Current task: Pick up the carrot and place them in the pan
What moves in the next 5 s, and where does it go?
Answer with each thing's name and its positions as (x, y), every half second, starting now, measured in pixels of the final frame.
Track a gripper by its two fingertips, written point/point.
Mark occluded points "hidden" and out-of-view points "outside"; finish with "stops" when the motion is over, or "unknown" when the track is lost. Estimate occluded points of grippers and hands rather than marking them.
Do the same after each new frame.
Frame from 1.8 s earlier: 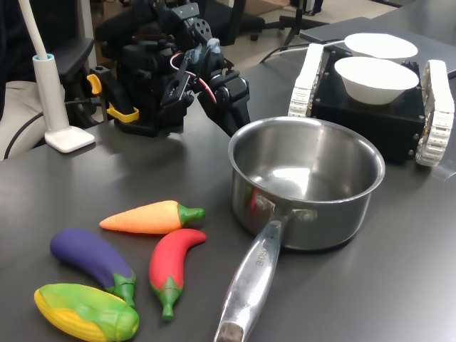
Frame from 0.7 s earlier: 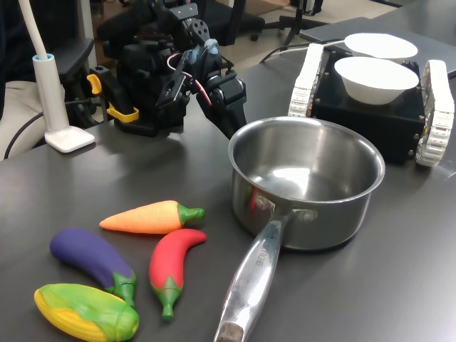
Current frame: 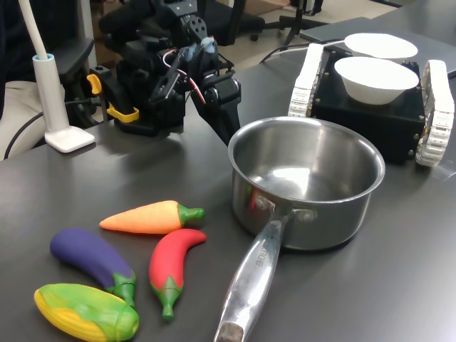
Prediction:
black robot gripper: (239, 150)/(234, 151) (224, 143)/(221, 143) (211, 138)/(208, 136) (198, 126)/(195, 122) (182, 113)/(180, 110) (171, 128)/(171, 122) (162, 148)/(164, 141) (154, 169)/(159, 157) (147, 189)/(156, 171) (140, 209)/(153, 185) (143, 220)/(156, 194)

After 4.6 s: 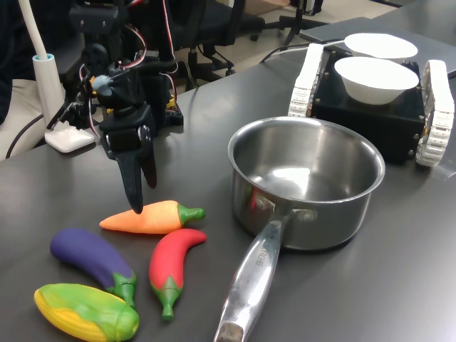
orange toy carrot: (152, 218) (152, 218) (152, 219) (152, 219) (152, 205) (152, 191) (149, 154) (149, 107) (172, 45) (226, 26) (277, 12)
black robot gripper: (138, 213)/(152, 187) (144, 222)/(157, 196) (151, 232)/(161, 204) (157, 241)/(165, 212) (158, 222)/(162, 197) (160, 203)/(160, 183) (157, 164)/(157, 147) (160, 116)/(158, 102) (185, 51)/(178, 41) (240, 29)/(230, 23) (292, 14)/(279, 11)

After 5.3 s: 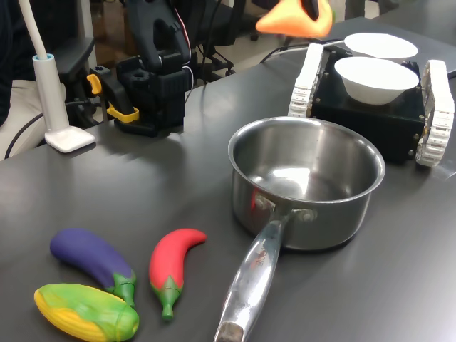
orange toy carrot: (299, 17) (322, 53) (321, 80) (309, 104) (297, 129) (314, 168) (328, 195) (314, 195) (277, 191) (285, 194) (303, 198)
black robot gripper: (315, 20)/(300, 17) (336, 56)/(321, 53) (333, 83)/(319, 80) (322, 108)/(309, 103) (310, 133)/(298, 126) (325, 122)/(301, 131) (335, 103)/(302, 126) (317, 82)/(291, 102) (285, 56)/(277, 61) (268, 41)/(264, 43) (254, 28)/(251, 32)

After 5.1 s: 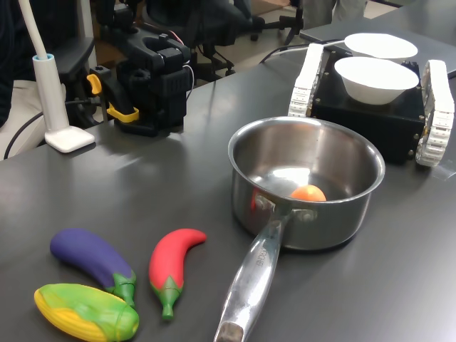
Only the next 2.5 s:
black robot gripper: (252, 26)/(249, 29) (250, 71)/(248, 75) (249, 117)/(246, 120) (247, 138)/(243, 141) (246, 146)/(241, 148) (245, 147)/(241, 149)

